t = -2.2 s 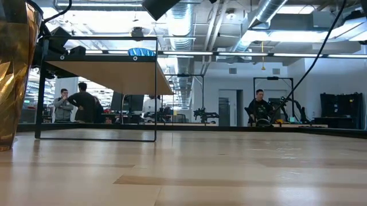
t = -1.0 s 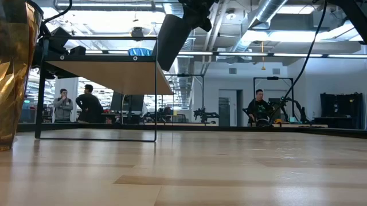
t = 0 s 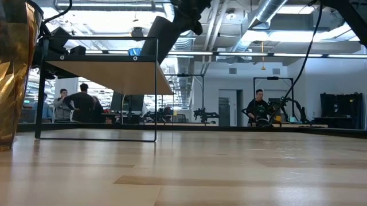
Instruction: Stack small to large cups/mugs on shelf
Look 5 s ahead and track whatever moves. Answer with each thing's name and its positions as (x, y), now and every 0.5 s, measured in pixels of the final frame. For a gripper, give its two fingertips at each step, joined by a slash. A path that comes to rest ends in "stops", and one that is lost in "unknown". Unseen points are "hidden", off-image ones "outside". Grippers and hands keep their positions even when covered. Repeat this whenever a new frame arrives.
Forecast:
black cup: (159, 43) (162, 45) (163, 46) (164, 46) (166, 48) (161, 51) (158, 53) (157, 53) (155, 53) (150, 52) (145, 52)
robot's right gripper: (168, 37)/(168, 37) (171, 39)/(171, 39) (171, 40)/(171, 40) (172, 40)/(172, 41) (172, 40)/(173, 41) (169, 37)/(171, 40) (164, 33)/(166, 36) (160, 26)/(162, 29) (177, 39)/(179, 41) (166, 50)/(168, 52) (159, 53)/(161, 55)

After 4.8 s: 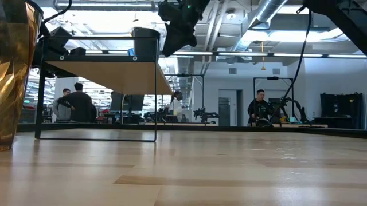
black cup: (147, 52) (143, 52) (139, 51) (137, 51) (136, 51) stops
robot's left gripper: (89, 74)/(99, 72) (89, 74)/(99, 72) (89, 74)/(99, 72) (89, 74)/(99, 72) (89, 74)/(99, 72) (89, 74)/(99, 72) (89, 74)/(99, 72) (89, 74)/(99, 72) (91, 48)/(100, 45) outside outside
robot's right gripper: (164, 54)/(166, 56) (156, 50)/(158, 53) (150, 45)/(152, 48) (148, 43)/(150, 46) (147, 44)/(149, 47) (145, 43)/(147, 46) (144, 42)/(146, 45) (160, 54)/(162, 57) (168, 18)/(169, 22) outside outside

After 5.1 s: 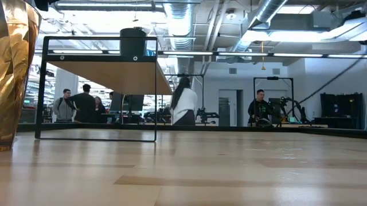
robot's left gripper: outside outside outside (49, 5)/outside (24, 21)/outside (27, 16)/outside (5, 35)/outside (7, 33)/(4, 6) (1, 40)/outside outside outside
robot's right gripper: outside outside outside outside outside (289, 6)/(289, 8) (289, 5)/(289, 6) (288, 11)/(288, 12) stops

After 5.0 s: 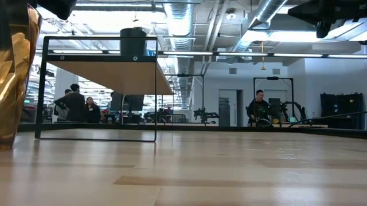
amber faceted tumbler: (6, 72) (10, 72) (50, 3) (85, 2) (120, 0) (135, 3) (136, 7) (132, 10) (127, 14) (125, 18) (125, 21)
robot's left gripper: outside (5, 52)/(5, 52) outside outside outside outside outside outside outside (119, 8)/(119, 8) (120, 11)/(120, 11)

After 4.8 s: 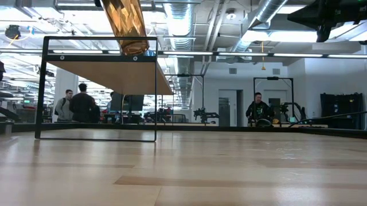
amber faceted tumbler: (125, 21) (125, 22) (127, 24) (127, 25) (126, 21) (124, 0) (110, 6) (105, 12) (105, 18) (105, 23) (107, 25)
robot's left gripper: (120, 11)/(120, 11) (121, 13)/(121, 13) (125, 19)/(125, 19) (125, 19)/(125, 19) (120, 11)/(120, 11) outside outside (96, 16)/(96, 16) (100, 23)/(100, 23) (104, 21)/(104, 20) (108, 18)/(108, 16)

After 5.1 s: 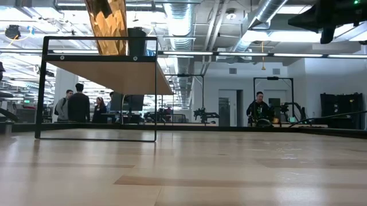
amber faceted tumbler: (108, 25) (109, 26) (111, 26) (112, 26) (116, 26) stops
robot's left gripper: (109, 18)/(110, 17) (114, 23)/(114, 22) (117, 24)/(118, 19) (126, 21)/(127, 15) (131, 20)/(132, 14) (134, 19)/(135, 13) (136, 18)/(137, 11) (136, 18)/(137, 11) (132, 19)/(134, 6) (130, 15)/outside outside

